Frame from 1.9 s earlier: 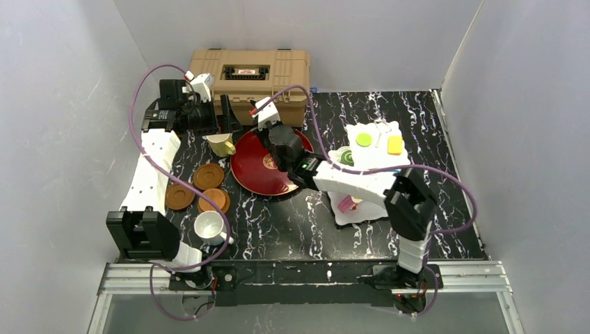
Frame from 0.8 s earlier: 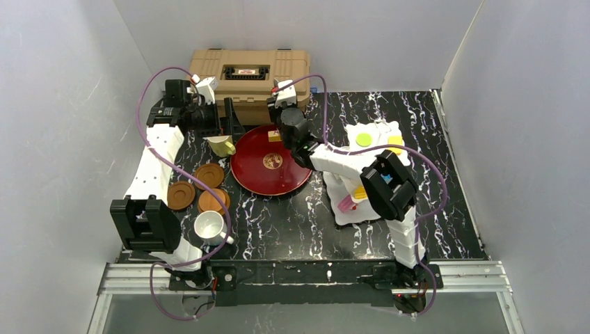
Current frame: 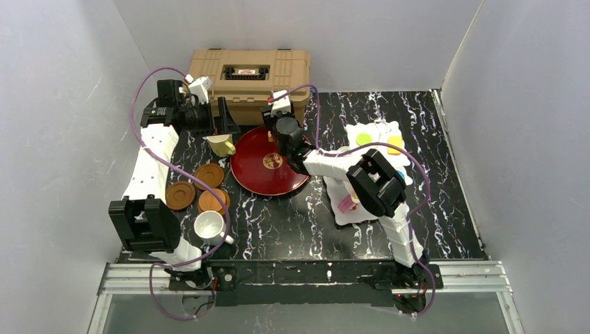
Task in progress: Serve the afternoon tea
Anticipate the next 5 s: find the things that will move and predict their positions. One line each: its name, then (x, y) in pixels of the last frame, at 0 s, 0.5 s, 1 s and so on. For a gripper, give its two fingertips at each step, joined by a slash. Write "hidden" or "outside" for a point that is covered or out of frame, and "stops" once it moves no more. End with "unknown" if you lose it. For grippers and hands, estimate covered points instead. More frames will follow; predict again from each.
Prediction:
metal serving tongs: (274, 128) (273, 127) (263, 143) (283, 133) (320, 153) (358, 185) (376, 198) (384, 202) hidden hidden hidden
yellow layered cake piece: (274, 136) (272, 137) hidden (275, 132) (301, 160) (341, 196) (362, 209) (372, 211) (375, 208) hidden hidden
robot's right gripper: (269, 108)/(282, 105) (264, 110)/(275, 106) (255, 131)/(264, 127) (267, 119)/(273, 117) (320, 133)/(326, 130) (357, 167)/(363, 164) (372, 182)/(378, 181) (386, 182)/(392, 181) (385, 178)/(392, 179) (393, 177)/(402, 180) (409, 180)/(416, 186)

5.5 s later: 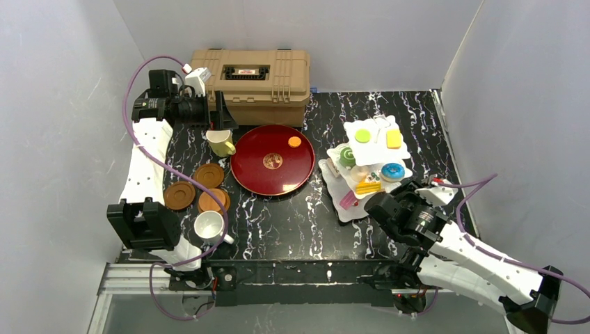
metal serving tongs: hidden hidden (394, 193) (337, 170) (287, 143) hidden hidden hidden hidden hidden hidden
robot's right gripper: (409, 180)/(420, 188) (420, 180)/(427, 186) (395, 175)/(399, 176) (331, 165)/(335, 164) (280, 127)/(287, 125) (280, 115)/(290, 113) (282, 114)/(295, 111) (286, 112)/(299, 111) (285, 114)/(297, 112) (282, 117)/(294, 114) (285, 121)/(298, 119)

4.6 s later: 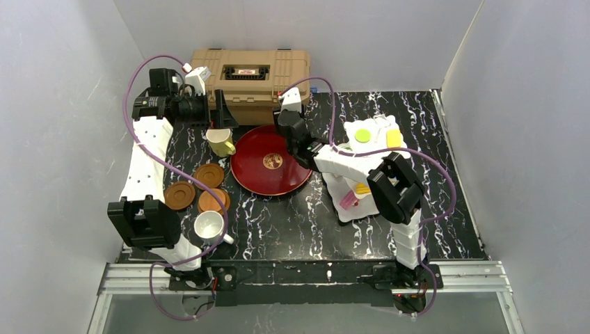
metal serving tongs: hidden hidden hidden hidden (287, 123) (287, 122) (287, 120) (283, 121) (285, 124) (282, 122) (284, 138)
robot's left gripper: (217, 125)/(238, 124) (216, 125)/(237, 124) (216, 125)/(237, 124) (215, 125)/(236, 124) (214, 124)/(235, 123) (214, 124)/(235, 123) (214, 125)/(235, 124) (217, 128)/(236, 126) (221, 117)/(240, 119) (229, 122)/(248, 125) (228, 126)/(247, 129)

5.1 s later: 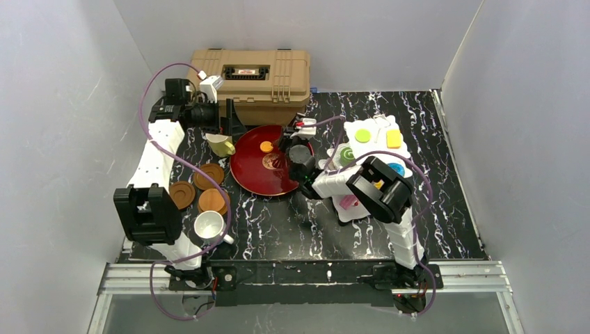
metal serving tongs: (285, 142) (274, 142) (248, 166) (227, 187) (222, 189) (227, 165) (232, 137) (233, 103) (232, 78) (231, 78) (230, 90)
robot's left gripper: (228, 128)/(247, 130) (237, 130)/(248, 152) (251, 145)/(253, 161) (235, 145)/(240, 160) (223, 166)/(230, 175) (222, 178)/(228, 184) (231, 119)/(232, 119) (243, 93)/(243, 93) (219, 28)/(219, 28) (228, 53)/(228, 53) (224, 64)/(225, 64)
robot's right gripper: (283, 126)/(289, 127) (268, 118)/(276, 117) (251, 97)/(257, 98) (280, 134)/(297, 131) (292, 149)/(311, 145) (289, 150)/(309, 146) (275, 142)/(301, 135) (274, 130)/(296, 121) (279, 135)/(295, 122) (297, 108)/(308, 87) (254, 110)/(264, 95)

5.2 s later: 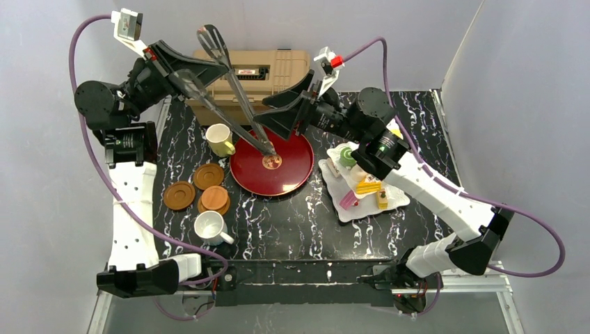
metal serving tongs: (230, 94) (230, 94) (235, 97) (247, 107) (265, 131) (271, 143) (252, 167) (242, 182) (244, 179) (255, 174) (255, 160)
robot's left gripper: (225, 64)/(225, 64) (226, 63)/(226, 63) (226, 63)/(226, 63) (227, 77)/(235, 87) (192, 82)/(216, 111) (201, 79)/(218, 119) (230, 134)/(235, 169) (234, 149)/(234, 172) (235, 163)/(234, 167) (250, 165)/(250, 166) (255, 148)/(255, 149)
robot's right gripper: (254, 115)/(262, 100) (260, 116)/(268, 101) (251, 120)/(255, 113) (269, 128)/(269, 128) (302, 148)/(302, 148) (298, 147)/(298, 147) (271, 165)/(271, 165) (264, 175)/(264, 175) (261, 172)/(261, 172) (277, 149)/(292, 122) (316, 135)/(333, 111)

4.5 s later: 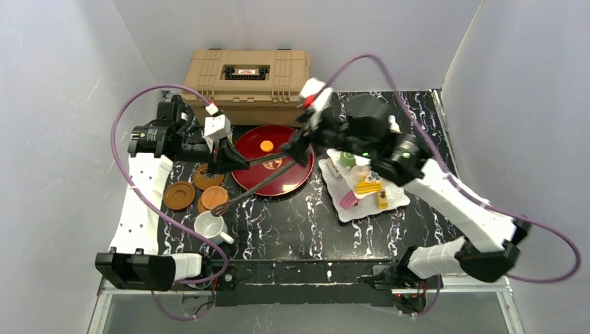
metal serving tongs: (255, 174) (255, 160) (255, 146) (256, 143) (257, 142) (256, 141) (253, 142) (255, 141) (268, 192) (276, 279) (283, 284)
robot's left gripper: (250, 165)/(250, 166) (255, 147)/(254, 148) (253, 139)/(252, 141) (253, 139)/(252, 140) (252, 139)/(252, 140) (251, 139)/(251, 140) (251, 140)/(251, 141) (251, 141)/(251, 142) (253, 131)/(249, 147) (240, 111)/(243, 131) (233, 128)/(241, 148)
robot's right gripper: (278, 147)/(294, 121) (315, 135)/(333, 112) (281, 140)/(289, 122) (275, 141)/(275, 120) (259, 140)/(258, 120) (257, 136)/(257, 120) (259, 145)/(256, 122) (255, 136)/(254, 119) (256, 133)/(258, 128) (267, 131)/(267, 131) (267, 198)/(283, 187)

